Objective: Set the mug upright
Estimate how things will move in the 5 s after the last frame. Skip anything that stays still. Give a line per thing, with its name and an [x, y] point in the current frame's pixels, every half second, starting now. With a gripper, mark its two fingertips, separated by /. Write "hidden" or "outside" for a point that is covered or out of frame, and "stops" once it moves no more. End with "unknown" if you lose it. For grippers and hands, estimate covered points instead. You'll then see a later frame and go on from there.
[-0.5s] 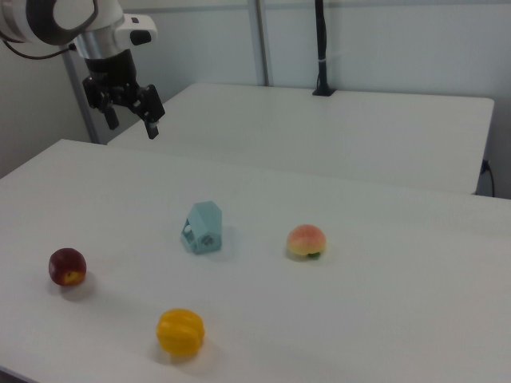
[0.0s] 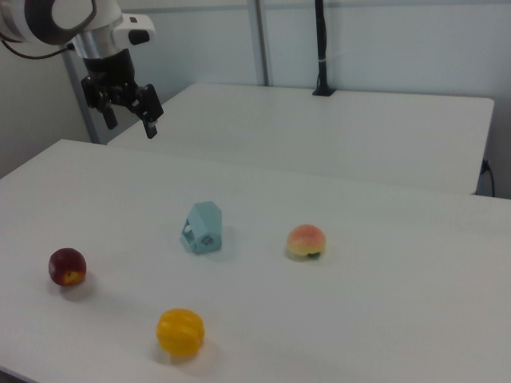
gripper: [153, 135]/[117, 127] [153, 135]/[117, 127] [151, 135]/[116, 128] [138, 144]/[117, 133] [144, 160]/[144, 146] [172, 167]/[171, 148] [189, 194]/[188, 177] [195, 209]/[196, 195] [205, 221]/[205, 207] [206, 232]/[204, 221] [206, 233]/[202, 228]

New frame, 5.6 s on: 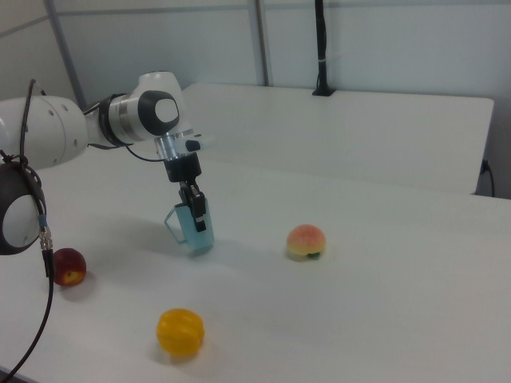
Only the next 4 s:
light blue faceted mug: [194, 226] [187, 207] [181, 189] [181, 195] [186, 219] [187, 224] stops
gripper: [204, 231]/[203, 230] [189, 204]/[188, 203] [194, 179]/[191, 178] [200, 206]/[198, 206] [206, 225]/[204, 224] [215, 225]/[194, 225] [205, 173]/[169, 172] [141, 139]/[112, 129] [133, 135]/[100, 126]

